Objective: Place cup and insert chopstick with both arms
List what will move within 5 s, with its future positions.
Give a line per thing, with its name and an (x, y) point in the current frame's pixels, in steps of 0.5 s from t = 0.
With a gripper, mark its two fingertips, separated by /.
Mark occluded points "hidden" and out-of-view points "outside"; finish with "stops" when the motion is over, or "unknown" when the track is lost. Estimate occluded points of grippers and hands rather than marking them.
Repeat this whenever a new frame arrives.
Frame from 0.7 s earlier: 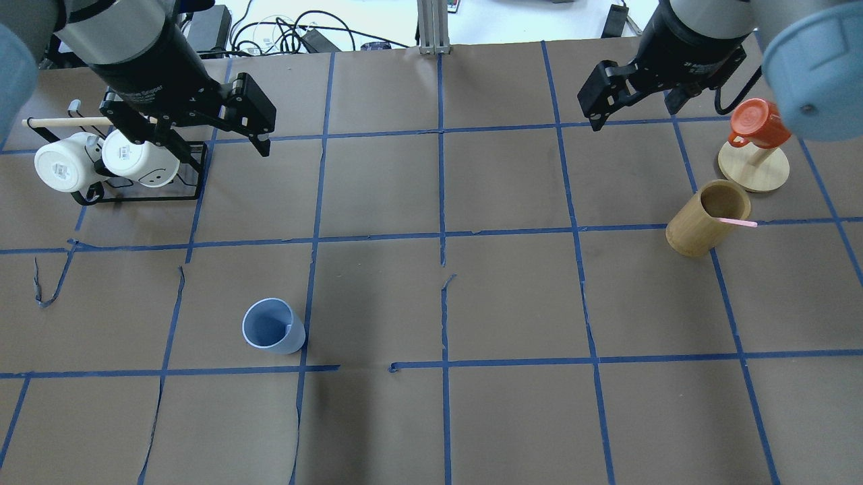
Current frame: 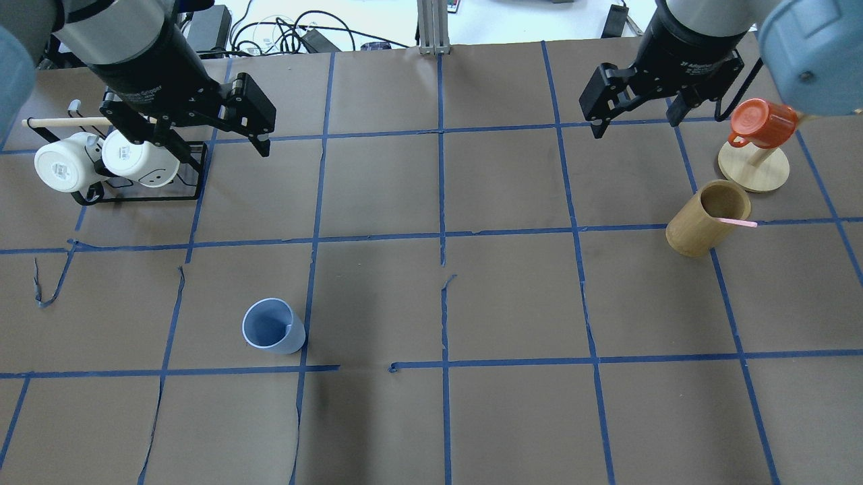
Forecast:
light blue cup: (274, 326) (274, 326) (274, 326) (274, 326) (274, 326) (274, 326) (274, 326) (279, 308) (327, 262) (405, 252) (437, 251)
robot's left gripper: (192, 157)/(265, 150) (192, 157)/(265, 150) (192, 158)/(265, 151) (199, 172)/(270, 166) (238, 262)/(299, 256) (262, 320)/(317, 315) (283, 328)/(313, 325) (298, 307)/(301, 307) (351, 257)/(354, 256) (438, 245)/(441, 245) (454, 252)/(459, 252)
robot's right gripper: (598, 130)/(668, 120) (617, 140)/(689, 129) (666, 145)/(739, 141) (695, 179)/(766, 181) (711, 212)/(776, 214) (724, 235)/(784, 238) (719, 233)/(767, 237) (720, 226)/(766, 230) (729, 229)/(755, 230) (741, 224)/(747, 224) (749, 213)/(755, 213)

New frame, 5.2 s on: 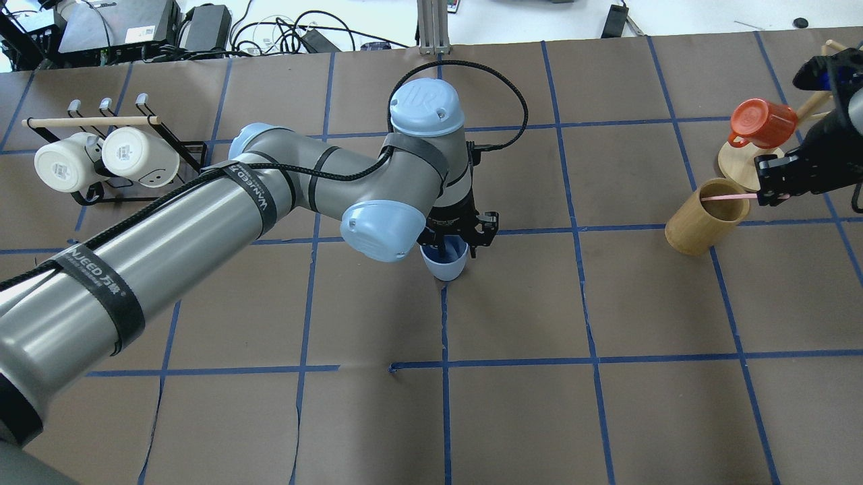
pink chopstick: (731, 197) (757, 167) (679, 167) (601, 166) (543, 167) (508, 189) (473, 211) (446, 234) (461, 251) stops
robot's left gripper: (445, 251)/(470, 251) (415, 224)/(469, 223) (349, 211)/(415, 211) (245, 194)/(316, 194) (211, 168)/(282, 166) stops
robot's right gripper: (763, 197)/(769, 198) (817, 153)/(824, 154) (766, 122)/(774, 122) (641, 142)/(648, 141) (525, 168)/(532, 168) (455, 202)/(462, 201) (451, 215)/(457, 214) (448, 215)/(455, 215) (446, 193)/(477, 192) (519, 120)/(558, 117) (610, 89)/(666, 75)

